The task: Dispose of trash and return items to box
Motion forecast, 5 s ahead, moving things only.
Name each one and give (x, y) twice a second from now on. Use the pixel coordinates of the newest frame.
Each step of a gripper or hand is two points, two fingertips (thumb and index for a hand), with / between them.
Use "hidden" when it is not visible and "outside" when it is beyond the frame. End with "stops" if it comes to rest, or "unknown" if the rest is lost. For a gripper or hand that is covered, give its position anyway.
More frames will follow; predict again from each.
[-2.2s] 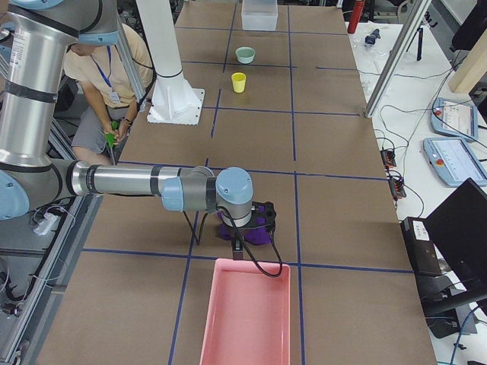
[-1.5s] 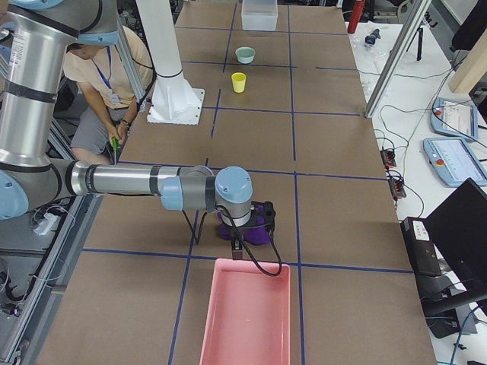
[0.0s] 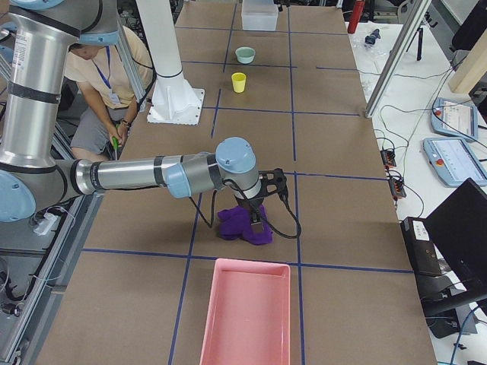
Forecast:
yellow cup: (239, 82) (239, 82) (239, 82) (239, 82) (241, 79) (245, 72) (250, 66) (264, 39) (268, 17) (263, 4) (257, 3)
robot's left gripper: (287, 12)/(280, 16) (268, 36)/(264, 39) (250, 58)/(249, 64) (242, 70)/(243, 77) (241, 75)/(243, 82) (243, 80)/(243, 83) (249, 67)/(249, 68) (271, 32)/(271, 32) (277, 8)/(277, 8) outside (260, 2)/(259, 3)

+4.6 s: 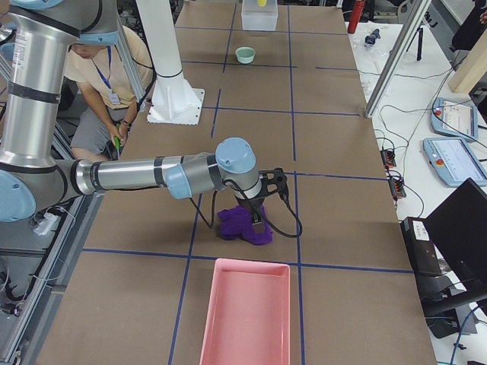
yellow cup: (262, 1) (256, 4) (250, 6) (248, 11) (248, 17) stops
robot's left gripper: outside (258, 4)/(257, 5) (253, 11)/(253, 11) (251, 14)/(251, 14) (253, 13)/(250, 14) (257, 11)/(252, 13) (267, 4)/(258, 9) (268, 2)/(264, 6) outside/(266, 3) stops
robot's right gripper: (257, 203)/(262, 229) (256, 204)/(262, 229) (256, 204)/(262, 229) (256, 204)/(262, 229) (256, 204)/(262, 229) (259, 199)/(265, 224) (264, 183)/(267, 207) (257, 182)/(260, 206) (251, 195)/(254, 214) (249, 206)/(252, 222) (250, 210)/(252, 213)

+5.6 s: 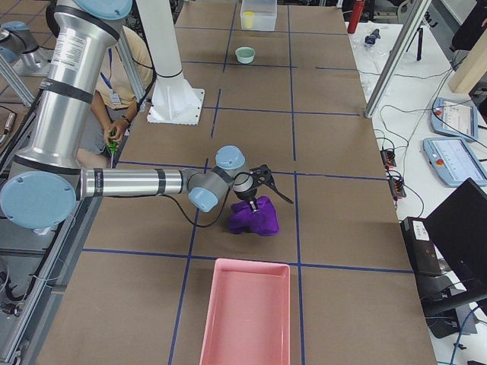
pale green bowl: (245, 55) (245, 55) (245, 55) (245, 55) (245, 55) (245, 55) (245, 55) (245, 55) (244, 55) (250, 41) (257, 22)
purple cloth: (254, 217) (251, 253) (248, 287) (247, 295) (245, 303) stops
hand on the right: (112, 134)/(113, 140) (117, 135)/(118, 142) (121, 136)/(123, 143) (118, 136)/(120, 143) (116, 136)/(116, 143) (116, 137)/(117, 144) (116, 138)/(119, 145) stops
robot's left gripper: outside/(267, 2) outside/(267, 2) outside/(267, 2) outside/(270, 2) (273, 4)/(270, 9) (274, 16)/(269, 22) (269, 30)/(265, 36) (256, 46)/(251, 51) (251, 53)/(250, 56) (252, 49)/(252, 49) (260, 25)/(260, 25)
robot's right gripper: (256, 208)/(257, 210) (263, 239)/(264, 241) (249, 273)/(253, 281) (258, 240)/(264, 266) (262, 230)/(268, 257) (261, 230)/(267, 257) (259, 231)/(265, 258) (258, 232)/(265, 258) stops

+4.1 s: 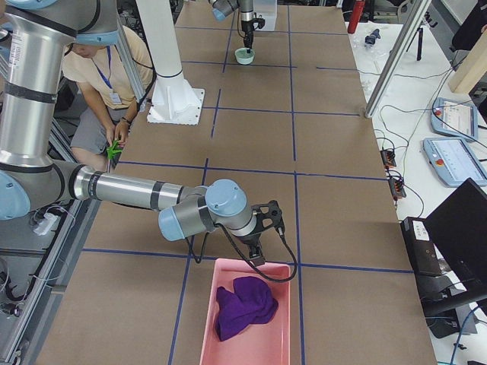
pale green bowl: (244, 56) (251, 37) (258, 19) (266, 1) (266, 1) (266, 1) (262, 7) (262, 18) (262, 22) stops
robot's left gripper: (251, 54)/(250, 55) (253, 45)/(253, 46) (262, 20)/(262, 20) outside outside outside (266, 7)/(266, 7) (267, 6)/(265, 8) (273, 0)/(266, 7) outside/(265, 1) outside
robot's right gripper: (256, 233)/(263, 259) (256, 233)/(262, 260) (255, 234)/(261, 260) (255, 234)/(261, 260) (255, 234)/(262, 260) (256, 234)/(262, 260) (256, 234)/(262, 260) (256, 234)/(262, 260) (256, 233)/(262, 260) (255, 234)/(261, 261) (244, 237)/(247, 263)

